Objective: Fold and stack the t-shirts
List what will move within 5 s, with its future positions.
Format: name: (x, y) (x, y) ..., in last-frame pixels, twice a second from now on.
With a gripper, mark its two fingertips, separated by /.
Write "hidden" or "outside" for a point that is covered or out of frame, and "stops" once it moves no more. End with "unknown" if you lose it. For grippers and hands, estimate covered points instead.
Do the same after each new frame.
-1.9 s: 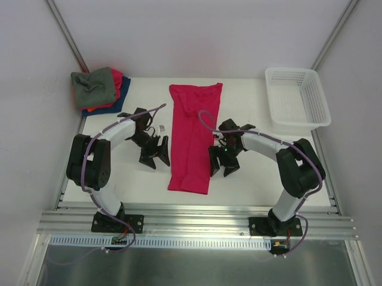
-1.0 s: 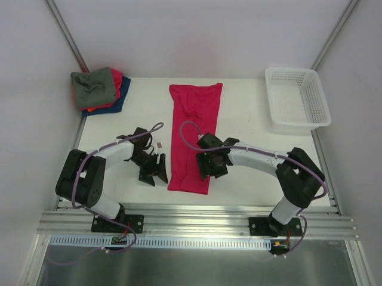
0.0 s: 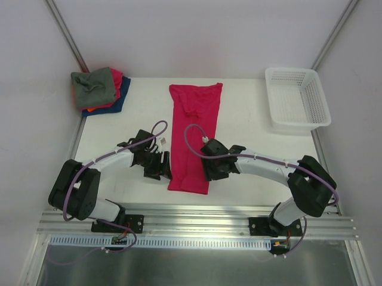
crimson t-shirt: (193, 136) (193, 136) (193, 136) (193, 136) (193, 136) (193, 136) (193, 136) (193, 134) (194, 129) (194, 124) (194, 119)
robot's left gripper: (160, 178)/(172, 178) (161, 181)/(172, 181) (163, 183)/(174, 183) (165, 184)/(174, 183) (166, 184)/(174, 184) (167, 185)/(171, 185) (170, 186)/(171, 186) (172, 181)/(172, 181) (176, 170)/(176, 170) (177, 157)/(177, 157) (176, 137)/(176, 137)
robot's right gripper: (206, 180)/(215, 179) (201, 185)/(209, 183) (204, 195)/(212, 193) (202, 193)/(210, 191) (202, 191)/(209, 190) (201, 188)/(203, 187) (202, 188)/(203, 188) (202, 188)/(203, 187) (202, 180)/(203, 180) (205, 152)/(206, 152) (208, 144)/(208, 144)

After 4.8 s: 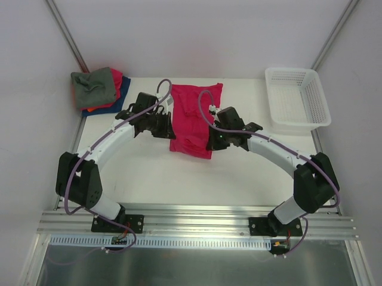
robot's left gripper: (175, 138)/(175, 138) (176, 134)/(176, 134) (176, 125)/(177, 125) (176, 121)/(176, 121) (171, 118)/(178, 119) (158, 110)/(177, 111) (147, 106)/(167, 106) (136, 103)/(158, 103) (140, 107)/(161, 108) (140, 110)/(162, 111) (136, 110)/(158, 111)
robot's right gripper: (207, 148)/(207, 148) (211, 133)/(211, 133) (208, 128)/(209, 128) (208, 124)/(208, 124) (205, 122)/(210, 122) (207, 116)/(221, 115) (188, 125)/(201, 125) (187, 124)/(199, 125) (187, 109)/(199, 110) (187, 111)/(200, 111) (182, 118)/(195, 118)

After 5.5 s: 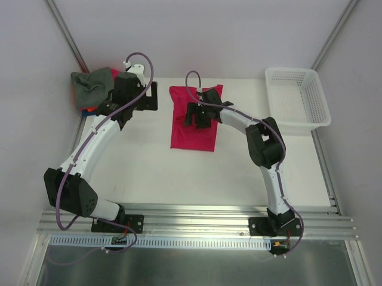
crimson t-shirt: (195, 117) (199, 127) (200, 127) (200, 127) (201, 125) stops
robot's left gripper: (133, 99)/(155, 101) (138, 119)/(159, 121) (142, 134)/(162, 133) (132, 124)/(153, 122) (129, 122)/(150, 120) (130, 125)/(151, 123) (148, 143)/(165, 141) (160, 142)/(174, 139) (167, 149)/(179, 144) (173, 149)/(181, 145) (180, 149)/(182, 148)
robot's right gripper: (184, 126)/(196, 128) (189, 135)/(202, 137) (187, 126)/(201, 126) (177, 131)/(190, 131) (175, 127)/(188, 127) (180, 117)/(192, 117) (197, 119)/(212, 118) (216, 152)/(227, 154) (215, 155)/(224, 157) (216, 154)/(220, 156) (217, 154)/(218, 154)

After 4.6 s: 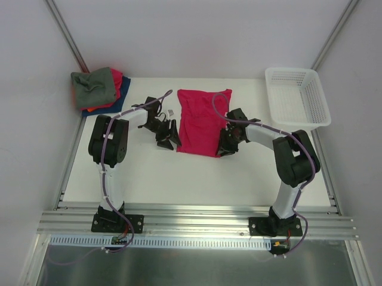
robot's left gripper: (174, 149)/(182, 145) (181, 149)/(181, 149) (180, 146)/(181, 146) (180, 141)/(181, 140) (180, 124)/(180, 124) (177, 109)/(177, 109) (180, 102)/(181, 102) (174, 106)/(187, 103) (162, 83)/(179, 81) (148, 91)/(167, 91) (145, 100)/(164, 101)
robot's right gripper: (216, 154)/(220, 155) (217, 154)/(218, 154) (218, 152)/(218, 152) (219, 144)/(219, 144) (218, 128)/(218, 128) (220, 114)/(220, 114) (217, 105)/(217, 105) (216, 107)/(220, 108) (208, 92)/(219, 94) (196, 113)/(205, 116) (196, 100)/(205, 104)

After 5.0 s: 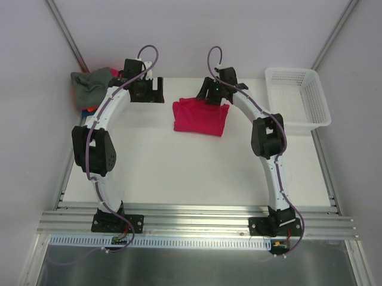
crimson t-shirt: (200, 117) (200, 117) (200, 117) (200, 117) (199, 117) (199, 116) (194, 114) (167, 102) (141, 94) (114, 84) (96, 80)
robot's left gripper: (145, 101)/(164, 101) (159, 116)/(174, 111) (171, 117)/(181, 108) (175, 116)/(183, 104) (183, 117)/(191, 106) (189, 118)/(190, 117) (178, 110)/(179, 109) (156, 95)/(157, 94) (121, 91)/(123, 90) (106, 77)/(108, 76) (80, 75)/(81, 74)
robot's right gripper: (196, 99)/(206, 103) (201, 99)/(210, 102) (198, 98)/(209, 100) (194, 115)/(204, 118) (194, 118)/(205, 122) (195, 118)/(206, 122) (194, 114)/(205, 118) (195, 108)/(206, 111) (197, 111)/(209, 114) stops

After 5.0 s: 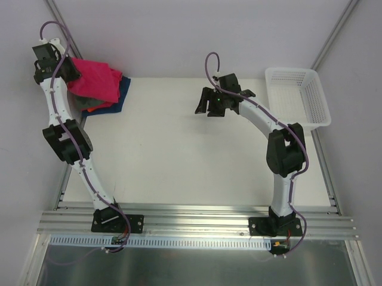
crimson t-shirt: (95, 80) (95, 81) (99, 84) (101, 84) (103, 84) (99, 86) (97, 88) stops
robot's left gripper: (78, 75)/(80, 74) (77, 77)/(79, 76) (89, 84)/(91, 83) (91, 84)/(93, 84) (79, 78)/(81, 78) (73, 79)/(75, 79) (63, 84)/(84, 82) (73, 81)/(94, 79) (89, 89)/(108, 87) (93, 76)/(112, 74) (122, 50)/(146, 50)
robot's right gripper: (196, 113)/(208, 115) (195, 114)/(207, 116) (195, 119)/(207, 121) (195, 120)/(207, 123) (192, 118)/(204, 120) (192, 118)/(204, 120) (192, 118)/(204, 120) (191, 119)/(203, 120) (191, 123)/(204, 124) (194, 118)/(207, 117) (213, 99)/(233, 91)

